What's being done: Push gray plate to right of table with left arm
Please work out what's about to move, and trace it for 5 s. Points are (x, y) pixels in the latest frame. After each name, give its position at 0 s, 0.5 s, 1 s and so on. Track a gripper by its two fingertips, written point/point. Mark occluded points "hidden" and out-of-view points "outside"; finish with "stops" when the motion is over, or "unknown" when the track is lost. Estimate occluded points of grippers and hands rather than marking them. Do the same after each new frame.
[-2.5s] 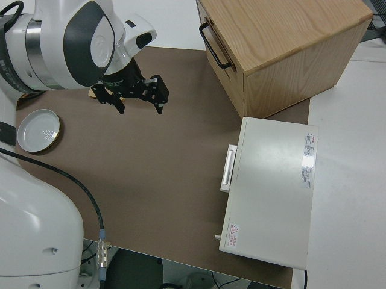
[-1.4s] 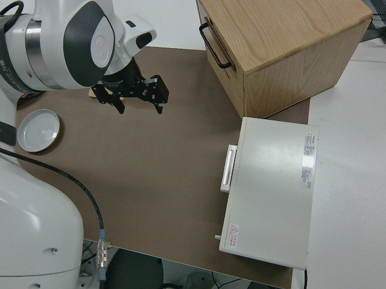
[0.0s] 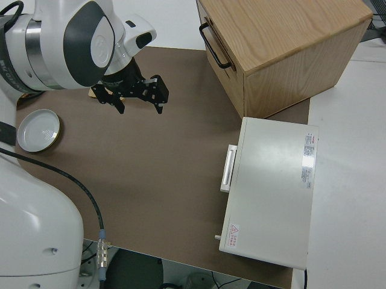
gray plate: (39, 130) (39, 130) (39, 130) (39, 130) (39, 130) (39, 130) (38, 130) (37, 131) (40, 131) (44, 133) (48, 134)
left gripper: outside outside outside outside outside (24, 127)/(7, 126) (26, 130)/(11, 130) (24, 131)/(17, 130) (26, 131)/(22, 131) (30, 132)/(26, 132) (33, 132)/(30, 132)

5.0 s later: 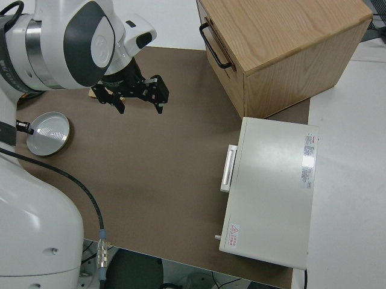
gray plate: (48, 134) (58, 138) (68, 143) (78, 148) (91, 152) (103, 157) (115, 160) (126, 163) (135, 166) stops
left gripper: (33, 132)/(30, 132) (42, 138)/(40, 138) (52, 143)/(49, 143) (61, 148)/(59, 148) (73, 153)/(71, 153) (85, 158)/(83, 157) (96, 161)/(94, 161) (106, 165)/(104, 164) (115, 167)/(112, 167) (119, 168)/(112, 169) (123, 168)/(112, 171)

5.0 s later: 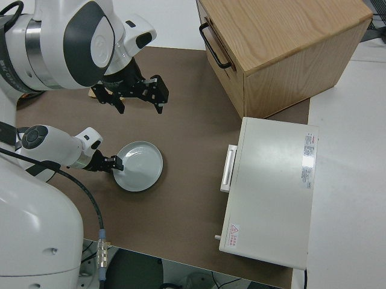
left gripper: (123, 168)/(112, 171) (123, 167)/(106, 170) (120, 164)/(98, 167) (103, 155)/(81, 157) (77, 146)/(53, 145) (58, 141)/(34, 139) outside outside outside outside outside

